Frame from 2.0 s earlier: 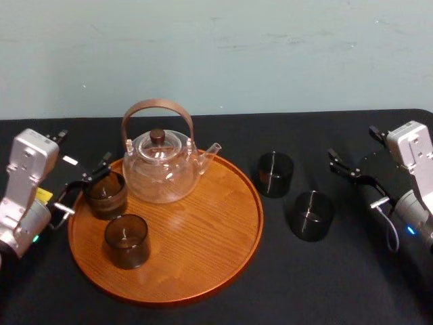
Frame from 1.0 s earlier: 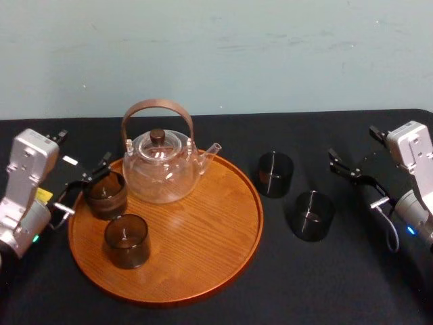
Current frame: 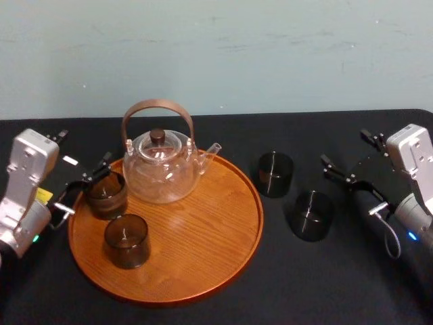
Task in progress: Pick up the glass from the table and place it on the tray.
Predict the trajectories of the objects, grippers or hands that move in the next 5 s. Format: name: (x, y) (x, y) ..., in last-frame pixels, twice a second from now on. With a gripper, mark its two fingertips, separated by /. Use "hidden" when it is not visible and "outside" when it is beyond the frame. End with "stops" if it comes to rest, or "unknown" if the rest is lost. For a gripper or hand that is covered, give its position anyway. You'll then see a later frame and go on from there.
robot's right gripper: (325, 155)/(362, 133) (305, 186)/(341, 160) (304, 216)/(339, 190) (311, 225)/(346, 202) (305, 229)/(338, 207) (297, 222)/(329, 201) (292, 215)/(323, 195) stops

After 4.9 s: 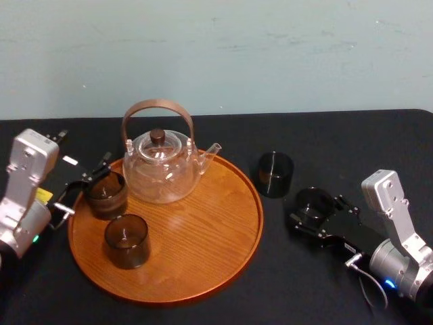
smoky glass cup: (313, 212) (313, 212) (313, 212) (313, 212) (313, 212) (316, 209) (301, 204) (263, 208) (227, 217) (207, 226) (200, 232)
robot's right gripper: (294, 214)/(322, 196) (294, 214)/(322, 196) (294, 214)/(322, 196) (294, 214)/(322, 196) (294, 214)/(322, 196) (296, 213)/(325, 194) (284, 206)/(313, 185) (243, 214)/(269, 188) (205, 225)/(230, 196) (188, 236)/(212, 207) (181, 243)/(204, 214)

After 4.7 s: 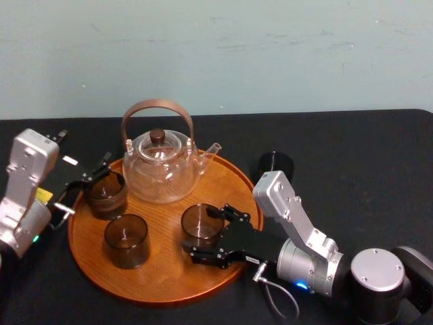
smoky glass cup: (202, 230) (199, 234) (197, 237) (197, 239) stops
robot's right gripper: (183, 240)/(207, 210) (180, 245)/(203, 215) (179, 247)/(202, 218) (179, 248)/(203, 216) (179, 246)/(204, 214) (188, 221)/(215, 185) (214, 214)/(243, 179) (266, 210)/(298, 181) (297, 201)/(331, 180) (288, 188)/(319, 170) (280, 182)/(310, 164)

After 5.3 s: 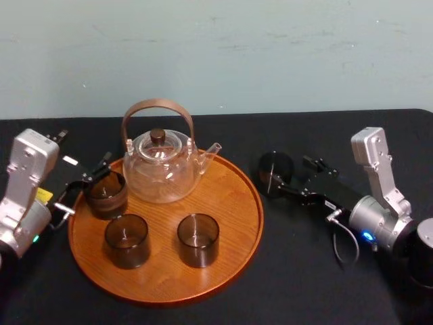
smoky glass cup: (275, 175) (275, 172) (275, 172) (275, 172) (275, 172) (275, 172) (272, 171) (260, 166) (248, 168) (235, 176) (223, 183)
robot's right gripper: (275, 176)/(303, 159) (265, 169)/(293, 152) (260, 169)/(287, 153) (257, 170)/(283, 154) (257, 172)/(283, 156) (258, 171)/(282, 156) (258, 169)/(282, 154) (248, 163)/(272, 145) (224, 171)/(247, 150) (209, 179)/(230, 159) (206, 186)/(227, 165)

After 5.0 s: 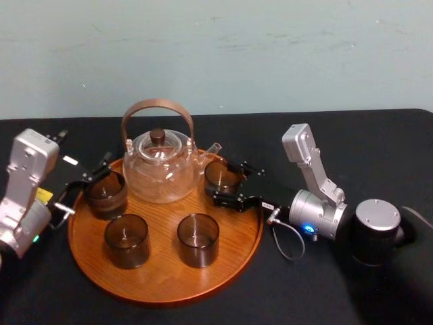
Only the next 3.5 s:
robot's right gripper: (206, 186)/(227, 165) (207, 191)/(228, 170) (208, 191)/(228, 170) (207, 192)/(230, 169) (210, 176)/(234, 150) (271, 153)/(300, 131) (302, 161)/(334, 143) (303, 162)/(335, 145)

